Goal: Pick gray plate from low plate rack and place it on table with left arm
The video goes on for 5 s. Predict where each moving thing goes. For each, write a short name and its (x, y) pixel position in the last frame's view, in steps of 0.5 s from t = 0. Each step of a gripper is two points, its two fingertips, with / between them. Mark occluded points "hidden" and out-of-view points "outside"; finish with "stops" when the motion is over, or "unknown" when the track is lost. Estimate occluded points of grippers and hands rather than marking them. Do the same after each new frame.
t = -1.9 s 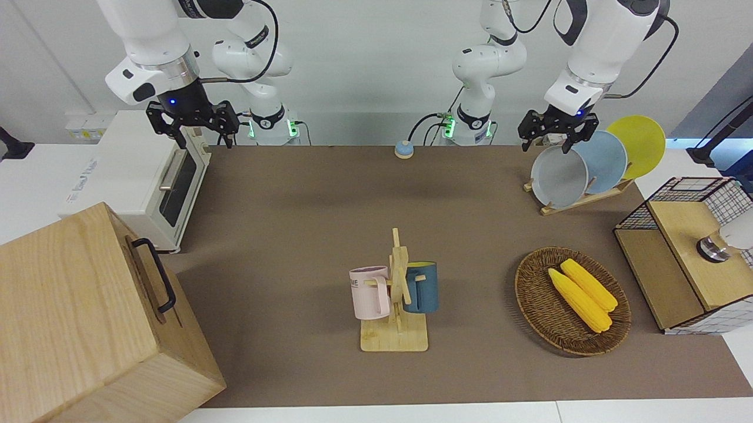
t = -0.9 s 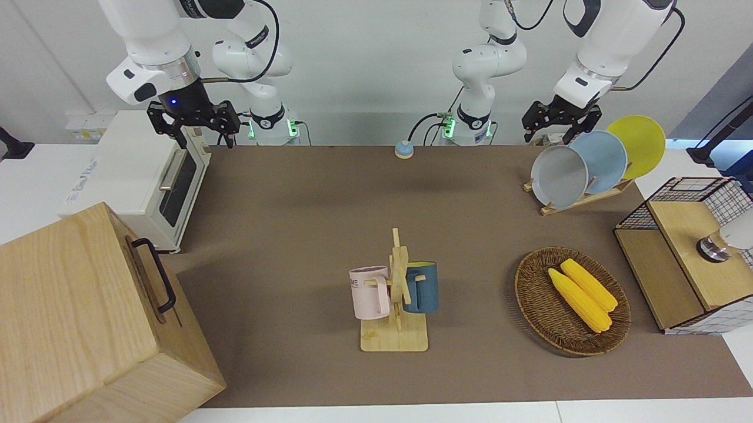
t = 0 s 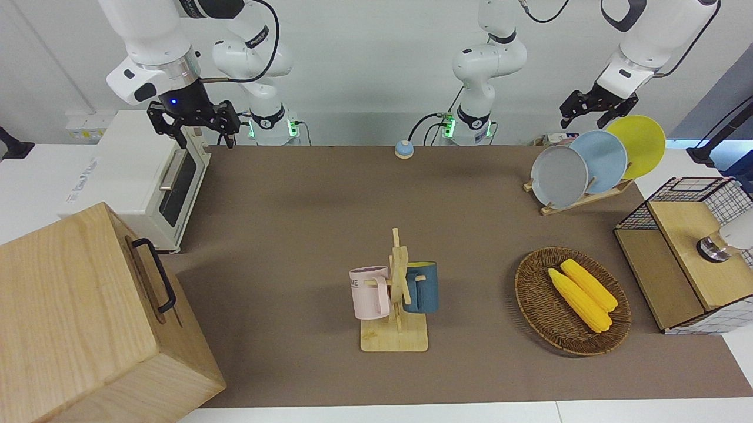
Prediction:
gray plate: (559, 177) (559, 177) (559, 177) (559, 177) (559, 177) (559, 177) (559, 177) (559, 175) (565, 162) (567, 140) (548, 131)
robot's left gripper: (564, 126)/(598, 126) (554, 140)/(587, 139) (561, 145)/(593, 144) (560, 154)/(591, 152) (557, 161)/(587, 159) (556, 164)/(586, 162) (563, 166)/(575, 165) (568, 166)/(571, 166) (575, 155)/(578, 155) (582, 122)/(586, 122) (561, 118)/(564, 118)

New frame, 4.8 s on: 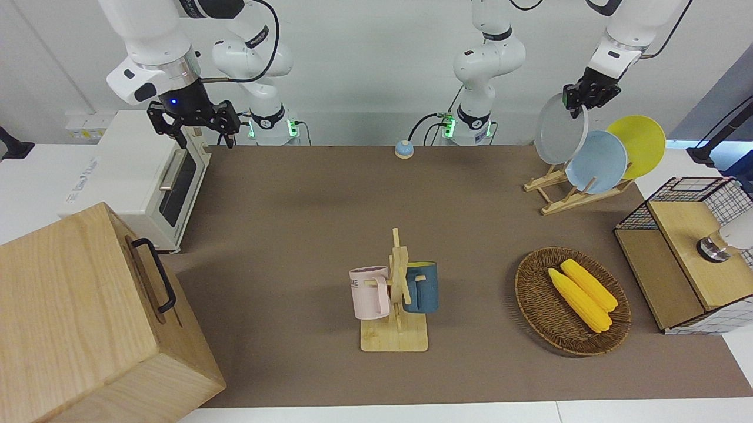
gray plate: (561, 129) (527, 134) (502, 145) (496, 163) (487, 176) (478, 182) (472, 188) (470, 193) stops
robot's left gripper: (571, 117)/(575, 117) (542, 121)/(544, 122) (515, 138)/(517, 139) (512, 158)/(514, 159) (503, 171)/(505, 173) (490, 181)/(491, 182) (485, 178)/(495, 187) (481, 178)/(503, 189) (486, 177)/(515, 186) (498, 158)/(532, 164) (517, 140)/(554, 144)

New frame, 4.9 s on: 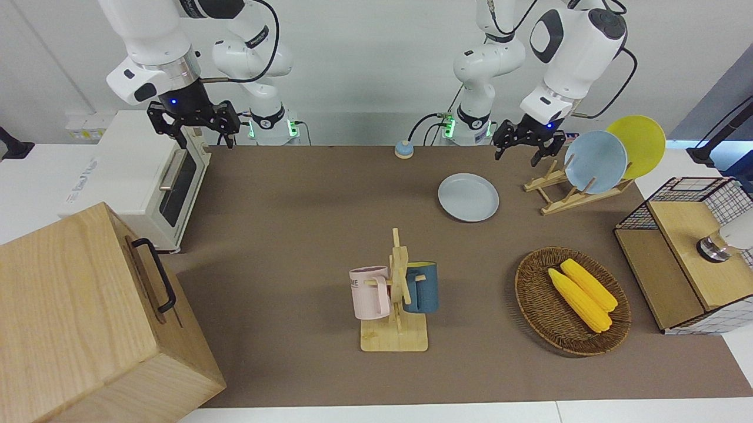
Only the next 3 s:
robot's left gripper: (515, 141)/(551, 146) (528, 137)/(567, 141) (524, 137)/(562, 142) (529, 135)/(567, 139) (529, 134)/(567, 139) (535, 132)/(572, 139) (529, 134)/(567, 139)

